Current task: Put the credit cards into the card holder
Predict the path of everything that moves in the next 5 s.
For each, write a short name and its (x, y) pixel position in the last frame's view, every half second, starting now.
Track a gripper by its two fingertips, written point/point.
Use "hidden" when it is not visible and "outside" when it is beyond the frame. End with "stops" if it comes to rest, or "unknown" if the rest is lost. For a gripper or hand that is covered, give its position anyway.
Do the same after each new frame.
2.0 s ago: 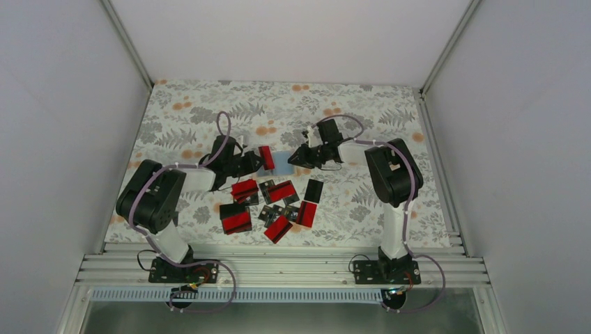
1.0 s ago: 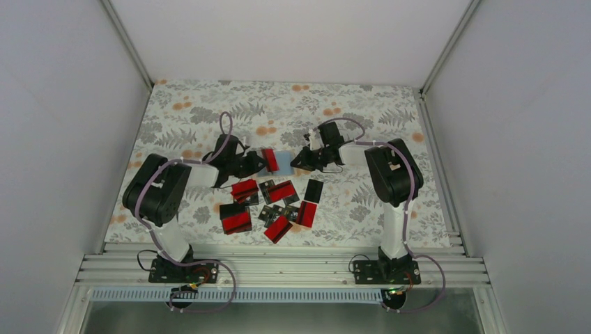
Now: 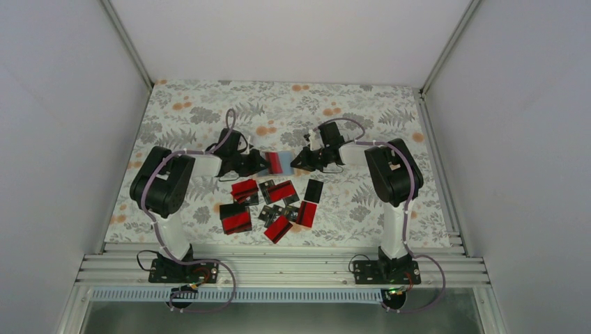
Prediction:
robot's right gripper: (291, 165)/(293, 166) (291, 165)/(293, 166) (291, 165)/(292, 166) (291, 165)/(292, 166) (291, 165)/(292, 166) (290, 164)/(293, 165) (291, 157)/(296, 159) (287, 156)/(293, 158) (279, 156)/(285, 158) (281, 162)/(288, 165) (279, 162)/(287, 165)

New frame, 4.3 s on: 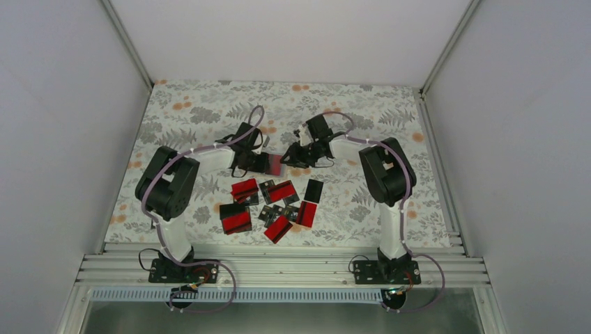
blue card holder: (266, 164) (267, 164) (268, 164) (269, 164) (272, 166) (282, 170) (283, 170) (283, 170) (282, 168) stops
robot's left gripper: (265, 165)/(269, 166) (266, 165)/(270, 166) (267, 165)/(270, 166) (269, 166)/(272, 166) (273, 167)/(276, 167) (282, 169)/(284, 169) (267, 167)/(269, 167) (254, 172)/(258, 172) (262, 183)/(266, 182) (264, 179)/(267, 178) (259, 172)/(262, 172)
robot's right gripper: (281, 162)/(287, 164) (280, 162)/(287, 165) (278, 161)/(285, 164) (279, 162)/(284, 164) (280, 159)/(285, 161) (276, 156)/(281, 158) (267, 164)/(272, 165) (268, 160)/(274, 161) (286, 166)/(290, 167) (282, 171)/(287, 172) (277, 166)/(282, 167)

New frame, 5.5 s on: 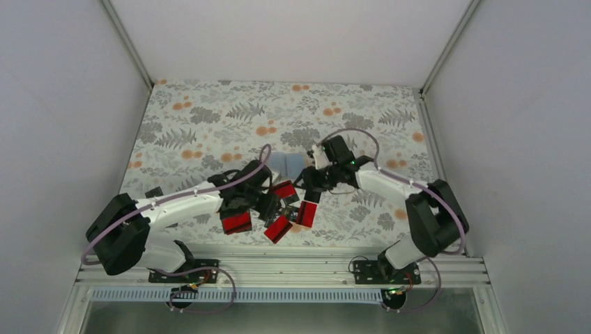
red credit card: (278, 229) (278, 229) (286, 229) (290, 229) (291, 230) (296, 235) (300, 238) (301, 231) (301, 206) (300, 167) (296, 159)
robot's left gripper: (265, 200)/(280, 206) (265, 224)/(276, 230) (276, 228)/(288, 234) (275, 227)/(287, 234) (283, 218)/(295, 225) (290, 228)/(301, 235) (293, 231)/(304, 239) (294, 232)/(304, 239) (283, 203)/(297, 210) (274, 168)/(285, 173) (273, 145)/(278, 150)
robot's right gripper: (293, 185)/(301, 186) (297, 222)/(307, 224) (297, 230)/(308, 233) (299, 245)/(311, 248) (295, 244)/(307, 250) (297, 245)/(308, 252) (300, 246)/(308, 252) (301, 247)/(301, 248) (296, 223)/(297, 224) (300, 181)/(301, 181) (297, 167)/(297, 167)

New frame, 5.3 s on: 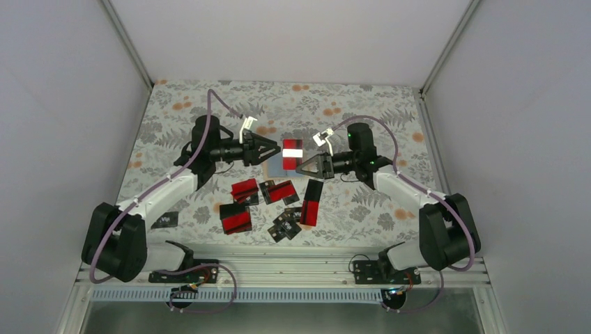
red credit card: (293, 154) (292, 152) (291, 151) (287, 154) (282, 156) (280, 155) (282, 157) (283, 159) (285, 163) (286, 164) (290, 164)
robot's left gripper: (276, 144)/(280, 149) (281, 150)/(283, 152) (285, 151)/(286, 152) (281, 152)/(281, 152) (277, 157)/(278, 157) (278, 155)/(278, 155) (279, 158)/(279, 158) (279, 159)/(280, 159) (282, 163)/(282, 163) stops
robot's right gripper: (297, 169)/(297, 169) (296, 167)/(296, 166) (295, 167)/(295, 167) (293, 153)/(300, 152) (289, 157)/(297, 159) (295, 159)/(303, 161) (304, 166)/(307, 166) stops

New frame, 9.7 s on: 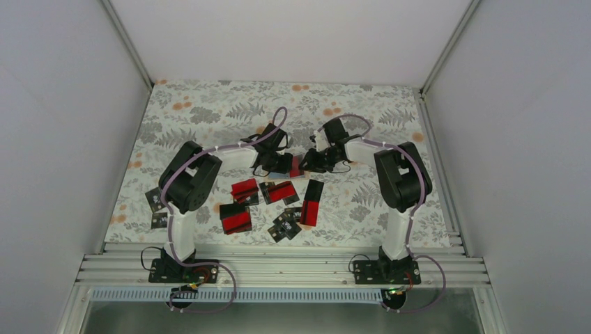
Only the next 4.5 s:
red credit card: (296, 166) (296, 166) (295, 166) (292, 165) (286, 165) (280, 167) stops
robot's left gripper: (291, 168)/(291, 169) (291, 169)/(291, 169) (291, 168)/(291, 168) (289, 168)/(289, 168) (278, 160)/(280, 160) (249, 170)/(257, 169) (230, 193)/(247, 191) (253, 207)/(269, 209) (269, 214)/(282, 218) (268, 217)/(282, 221)
robot's right gripper: (299, 168)/(304, 169) (299, 168)/(304, 168) (297, 168)/(303, 168) (293, 166)/(298, 166) (286, 162)/(292, 162) (263, 168)/(271, 168) (267, 177)/(276, 176) (292, 205)/(305, 204) (298, 223)/(309, 223) (296, 226)/(301, 227)

